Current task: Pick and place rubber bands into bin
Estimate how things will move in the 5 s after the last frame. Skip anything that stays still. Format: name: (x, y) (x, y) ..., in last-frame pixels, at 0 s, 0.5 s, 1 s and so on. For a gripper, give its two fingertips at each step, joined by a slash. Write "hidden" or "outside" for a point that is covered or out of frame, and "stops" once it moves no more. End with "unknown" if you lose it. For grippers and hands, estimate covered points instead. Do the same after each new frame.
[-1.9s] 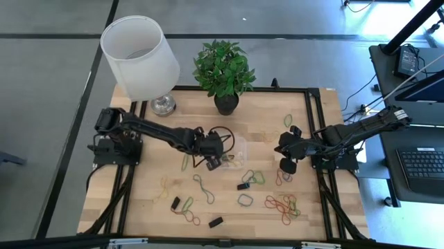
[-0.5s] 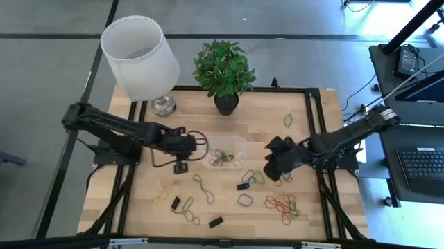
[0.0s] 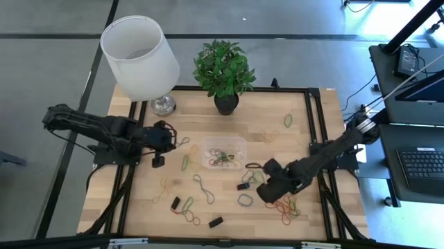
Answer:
green rubber band: (293, 208) (293, 208) (292, 208) (291, 208) (291, 208) hidden hidden hidden hidden (280, 190) (280, 190)
robot's right gripper: (271, 185)/(272, 184) (278, 201)/(281, 199) (279, 199)/(283, 197) (280, 199)/(280, 199) (288, 190)/(288, 190) (281, 185)/(281, 185) (273, 176)/(273, 176) (266, 167)/(266, 167) (240, 156)/(240, 156) (223, 140)/(223, 140) (228, 154)/(228, 154)

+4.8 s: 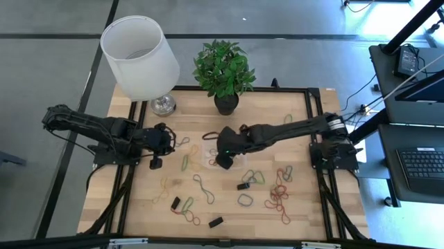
robot's left gripper: (174, 151)/(174, 151) (175, 150)/(175, 150) (175, 150)/(175, 150) (175, 150)/(175, 150) (175, 150)/(175, 150) (175, 150)/(175, 150) (179, 153)/(179, 153) (177, 163)/(177, 163) (181, 175)/(184, 179) (176, 196)/(180, 199) (174, 199)/(178, 202)
robot's right gripper: (227, 147)/(227, 147) (228, 158)/(228, 158) (228, 159)/(229, 158) (229, 156)/(232, 153) (231, 158)/(234, 155) (231, 158)/(233, 155) (252, 155)/(252, 154) (278, 154)/(278, 154) stops

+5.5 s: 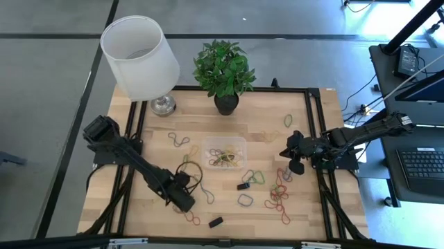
robot's left gripper: (181, 198)/(181, 198) (195, 160)/(196, 160) (218, 145)/(218, 145) (215, 150)/(216, 154) (212, 147)/(214, 153) (192, 143)/(192, 143) (184, 149)/(184, 149) (182, 140)/(182, 140) stops
robot's right gripper: (280, 156)/(280, 155) (278, 152)/(278, 151) (278, 150)/(278, 150) (277, 150)/(278, 149) (277, 150)/(277, 150) (274, 150)/(274, 149) (262, 132)/(262, 132) (266, 135)/(268, 134) (264, 141)/(269, 139) (268, 141)/(269, 141) (274, 133)/(274, 133)

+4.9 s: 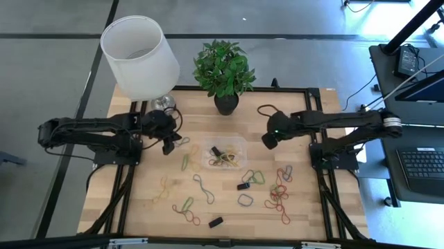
robot's left gripper: (182, 139)/(182, 139) (182, 140)/(182, 140) (182, 139)/(182, 139) (182, 139)/(182, 139) (182, 139)/(182, 139) (184, 142)/(184, 142) (191, 153)/(191, 153) (200, 176)/(200, 177) (203, 182)/(201, 187) (202, 185)/(201, 186) (201, 187)/(201, 188)
robot's right gripper: (274, 134)/(274, 134) (267, 132)/(267, 132) (233, 134)/(233, 134) (231, 152)/(231, 152) (231, 154)/(232, 152) (232, 149)/(233, 146) (266, 143)/(266, 143) (276, 142)/(276, 142) stops

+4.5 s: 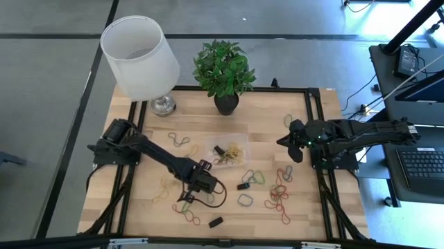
robot's left gripper: (202, 185)/(201, 186) (201, 187)/(201, 188) (201, 186)/(199, 190) (200, 189)/(199, 190) (205, 182)/(205, 182) (207, 182)/(206, 183) (206, 190)/(203, 194) (203, 194)/(202, 195) (204, 186)/(204, 186) (224, 150)/(224, 150) (225, 153)/(225, 153)

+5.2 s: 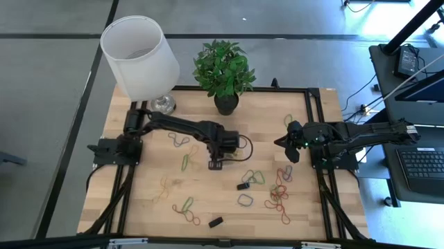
robot's left gripper: (220, 156)/(220, 156) (212, 157)/(212, 157) (213, 154)/(213, 154) (215, 153)/(214, 156) (215, 144)/(215, 146) (196, 139)/(196, 139) (183, 137)/(183, 137) (181, 133)/(181, 133) (181, 133)/(181, 133) (184, 132)/(184, 132) (185, 131)/(185, 131)
robot's right gripper: (274, 143)/(274, 143) (274, 143)/(274, 143) (274, 143)/(274, 143) (274, 143)/(274, 143) (274, 143)/(274, 143) (266, 135)/(266, 135) (258, 119)/(259, 119) (277, 114)/(280, 114) (286, 125)/(291, 125) (285, 126)/(286, 126) (281, 123)/(281, 123)

